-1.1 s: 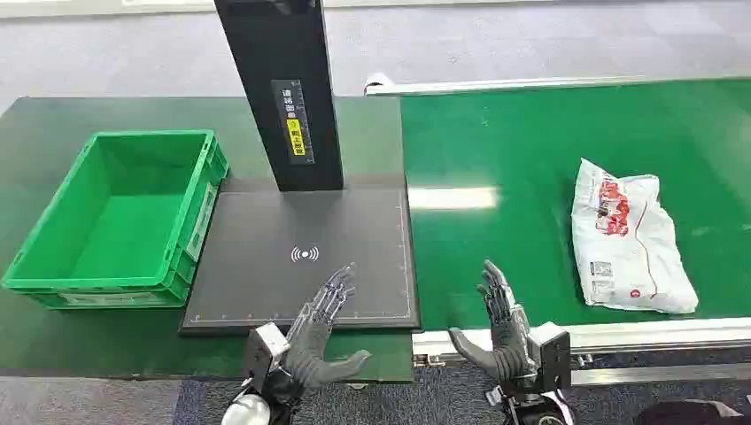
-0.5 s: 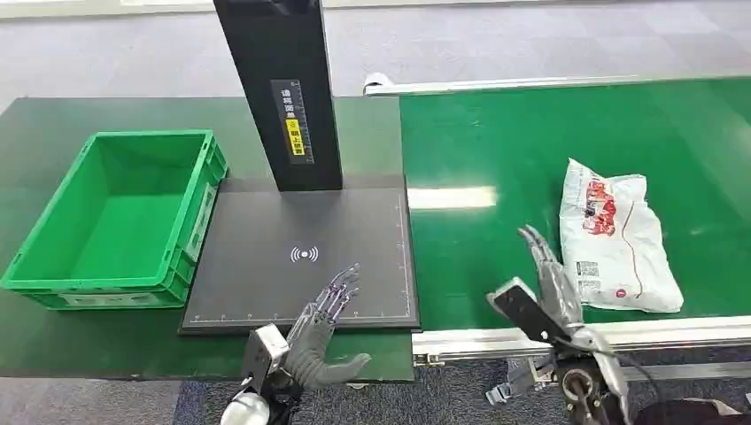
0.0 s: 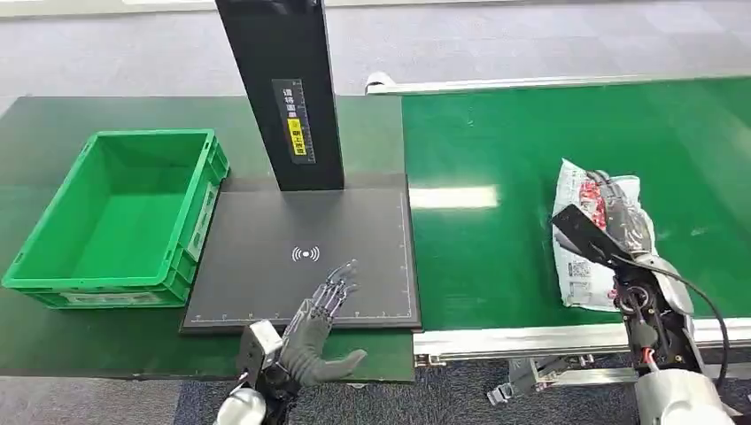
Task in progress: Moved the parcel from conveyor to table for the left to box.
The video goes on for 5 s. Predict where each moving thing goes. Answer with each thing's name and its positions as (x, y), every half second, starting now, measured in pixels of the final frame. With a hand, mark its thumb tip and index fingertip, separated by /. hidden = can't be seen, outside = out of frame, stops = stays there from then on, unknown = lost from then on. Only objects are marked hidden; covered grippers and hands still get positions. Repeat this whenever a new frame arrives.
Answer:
white parcel bag with red print: (607, 242) (598, 243) (587, 244) (575, 245) (582, 252) (559, 238) (541, 204) (487, 204) (379, 255) (355, 270) (352, 275)
left robot hand: (365, 353)/(356, 261) (374, 356)/(367, 262) (379, 355)/(372, 264) (384, 355)/(377, 267) (384, 357)/(378, 269) (378, 369)/(370, 277) (342, 329)/(312, 256) (317, 297)/(278, 243) (310, 275)/(277, 242) stops
right robot hand: (557, 239)/(590, 173) (587, 275)/(615, 223) (588, 303)/(605, 254) (586, 312)/(593, 265) (566, 302)/(581, 270) (546, 255)/(556, 236) (558, 226)/(573, 201) (514, 233)/(525, 206) (386, 292)/(380, 272) (354, 312)/(341, 290) (357, 317)/(346, 286)

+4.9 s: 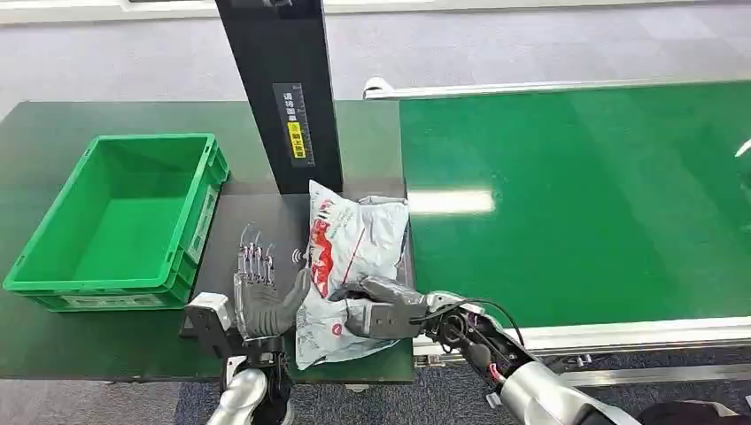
white parcel bag with red print: (352, 275) (354, 274) (355, 273) (354, 272) (348, 271) (332, 255) (304, 216) (240, 173) (113, 160) (111, 216) (116, 220)
white parcel bag with red line: hidden hidden (747, 177) (745, 182) (743, 188) (741, 193) (738, 198) (735, 203) (732, 209) (730, 215) (726, 221)
left robot hand: (306, 269)/(272, 244) (331, 286)/(298, 237) (355, 304)/(323, 230) (381, 305)/(362, 235) (376, 292)/(363, 246) (349, 272)/(338, 241) (314, 248)/(304, 213) (252, 210)/(239, 175) (153, 170)/(123, 145) (153, 207)/(121, 187) (149, 196)/(92, 135)
right robot hand: (349, 320)/(332, 295) (393, 301)/(401, 251) (437, 281)/(470, 207) (464, 274)/(510, 190) (468, 280)/(511, 201) (471, 282)/(511, 213) (465, 285)/(496, 224) (460, 286)/(483, 230) (455, 281)/(475, 220) (452, 286)/(472, 221) (453, 289)/(473, 222)

